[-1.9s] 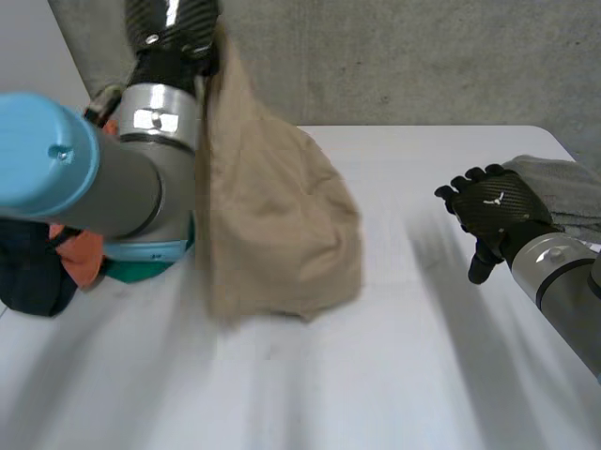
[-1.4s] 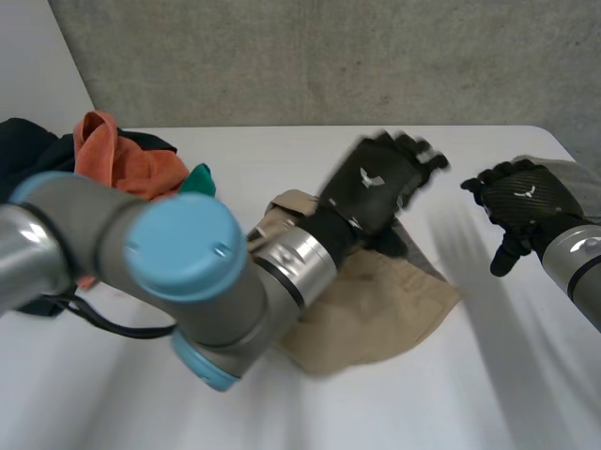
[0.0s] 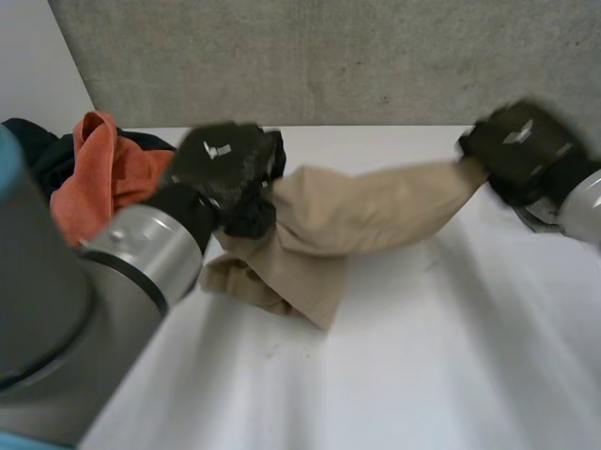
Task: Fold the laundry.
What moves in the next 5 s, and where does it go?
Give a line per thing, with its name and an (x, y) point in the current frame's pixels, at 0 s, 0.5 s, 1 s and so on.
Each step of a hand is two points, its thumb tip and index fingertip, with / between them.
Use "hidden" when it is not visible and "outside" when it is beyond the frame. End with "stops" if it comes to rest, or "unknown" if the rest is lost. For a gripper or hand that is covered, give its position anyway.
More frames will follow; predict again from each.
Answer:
tan shorts: (324, 230) (365, 236) (353, 88) (320, 201) (318, 214) (339, 228) (362, 209) (365, 111) (363, 69) (350, 236) (342, 317)
left robot hand: (263, 225)/(278, 183) (269, 247)/(295, 202) outside (262, 285)/(285, 241) (264, 274)/(294, 212) (272, 284)/(300, 225) (257, 294)/(281, 242) (254, 149)/(268, 110) (254, 85)/(263, 56) (260, 323)/(280, 289) (251, 395)/(277, 351)
right robot hand: (496, 188)/(466, 152) (518, 247)/(477, 211) outside (451, 274)/(423, 224) (421, 300)/(402, 226) (438, 269)/(425, 216) (506, 203)/(478, 163) (504, 107)/(488, 75) (492, 78)/(482, 52) (457, 295)/(431, 262) (482, 384)/(444, 350)

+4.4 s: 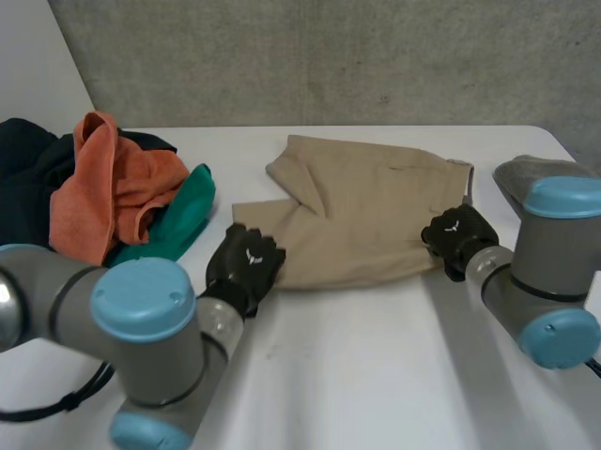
tan shorts: (352, 216) (343, 317) (338, 319) (338, 319) (338, 319) (338, 317) (340, 307) (359, 307) (377, 262) (382, 251) (399, 257)
left robot hand: (261, 295)/(281, 262) (254, 433)/(276, 396) (248, 275)/(282, 217) (259, 262)/(282, 227) (231, 286)/(254, 248) (206, 325)/(236, 255) (235, 433)/(249, 396) (256, 357)/(279, 313) (275, 226)/(289, 179) (271, 232)/(289, 157) (266, 250)/(290, 155)
right robot hand: (451, 272)/(427, 239) (484, 386)/(446, 354) (477, 376)/(439, 337) (475, 375)/(438, 336) (475, 375)/(438, 336) (473, 364)/(439, 321) (474, 341)/(450, 295) (488, 332)/(466, 292) (477, 249)/(457, 203) (484, 278)/(460, 220) (525, 259)/(505, 214)

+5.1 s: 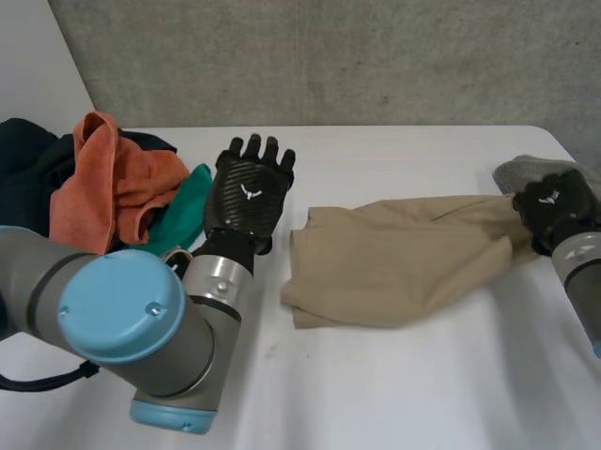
tan shorts: (404, 258) (356, 256) (355, 274) (349, 265) (344, 257) (338, 248) (514, 139) (561, 161) (563, 171) stops
left robot hand: (266, 249)/(290, 153) (265, 259)/(282, 166) (311, 307)/(324, 235) (309, 297)/(328, 218) (308, 287)/(332, 200) (306, 277)/(336, 183) (323, 254)/(360, 152) (345, 272)/(389, 166) (281, 246)/(316, 159) (195, 206)/(217, 144) (109, 167)/(117, 129)
right robot hand: (537, 244)/(518, 204) (328, 247)/(303, 252) (393, 304)/(360, 237) (386, 291)/(357, 232) (380, 278)/(353, 226) (374, 265)/(350, 220) (557, 140)/(555, 103) (597, 169)/(593, 149) (564, 212)/(547, 177) (522, 248)/(491, 190) (480, 284)/(436, 203)

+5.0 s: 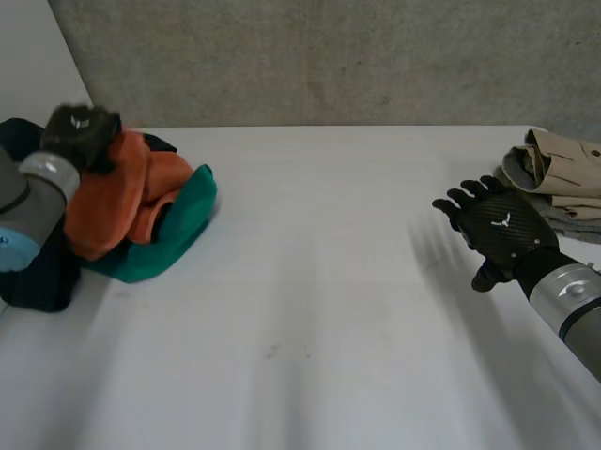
orange towel: (122, 192) (248, 199) (317, 286) (323, 285) (335, 282) (345, 279) (343, 277) (343, 276) (346, 271) (349, 267) (360, 232)
left robot hand: (109, 167)/(117, 129) (272, 138)/(283, 68) (266, 250)/(294, 166) (174, 272)/(196, 211) (190, 247)/(202, 202) (210, 234)/(216, 194) (245, 271)/(262, 205) (279, 315)/(304, 261) (272, 285)/(293, 237) (252, 240)/(274, 186) (204, 188)/(219, 146)
right robot hand: (480, 284)/(436, 203) (502, 272)/(468, 185) (467, 295)/(433, 207) (427, 311)/(389, 234) (458, 274)/(421, 219) (479, 247)/(439, 200) (470, 269)/(416, 183) (490, 303)/(446, 215) (483, 295)/(446, 215) (431, 265)/(417, 217) (492, 181)/(472, 149)

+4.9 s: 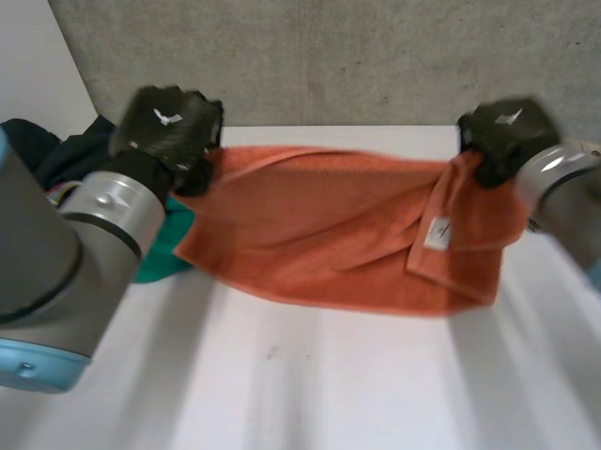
orange towel: (355, 230) (380, 243) (383, 242) (371, 231) (359, 220) (365, 236) (374, 260) (377, 179) (372, 116) (380, 235) (386, 245)
left robot hand: (199, 188)/(215, 145) (223, 188)/(237, 149) (221, 180)/(235, 140) (202, 169)/(215, 124) (182, 157)/(196, 108) (182, 194)/(198, 148) (187, 243)/(204, 202) (190, 272)/(208, 234) outside (191, 221)/(205, 182) (179, 222)/(195, 182)
right robot hand: (483, 176)/(465, 145) (527, 198)/(502, 165) (544, 220)/(515, 180) (542, 244)/(513, 192) (541, 268)/(510, 203) (555, 278)/(519, 222) (572, 285)/(530, 243) (588, 179)/(559, 154) (557, 117)/(545, 96) (514, 264)/(491, 221) (547, 244)/(525, 194)

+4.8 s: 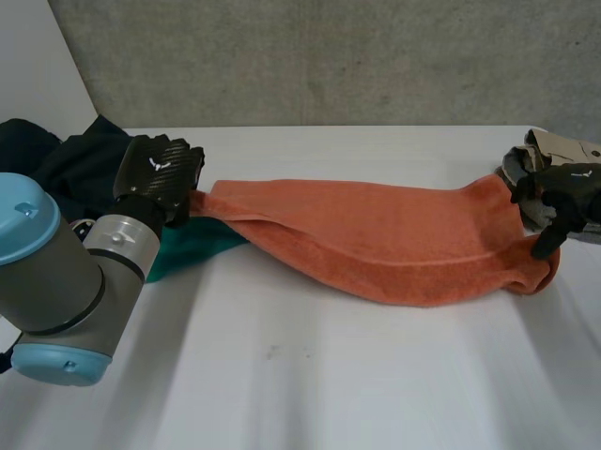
orange towel: (390, 236) (381, 257) (372, 278) (377, 203) (385, 73) (360, 241) (357, 278) (361, 274) (366, 267) (371, 261) (379, 236)
left robot hand: (181, 219)/(196, 180) (175, 225)/(192, 186) (168, 230)/(188, 192) (154, 156)/(170, 130) (150, 61)/(157, 45) (154, 281)/(171, 239) (160, 293)/(180, 249) (173, 281)/(194, 226) (187, 274)/(209, 207) (201, 268)/(224, 188) (222, 242)/(247, 169)
right robot hand: (538, 253)/(515, 198) (562, 231)/(540, 189) (585, 208)/(566, 181) (599, 135)/(585, 118) (573, 61)/(562, 31) (577, 273)/(544, 232) (566, 282)/(533, 248) (562, 277)/(533, 238) (562, 282)/(537, 233) (562, 286)/(542, 228) (550, 164)/(533, 132)

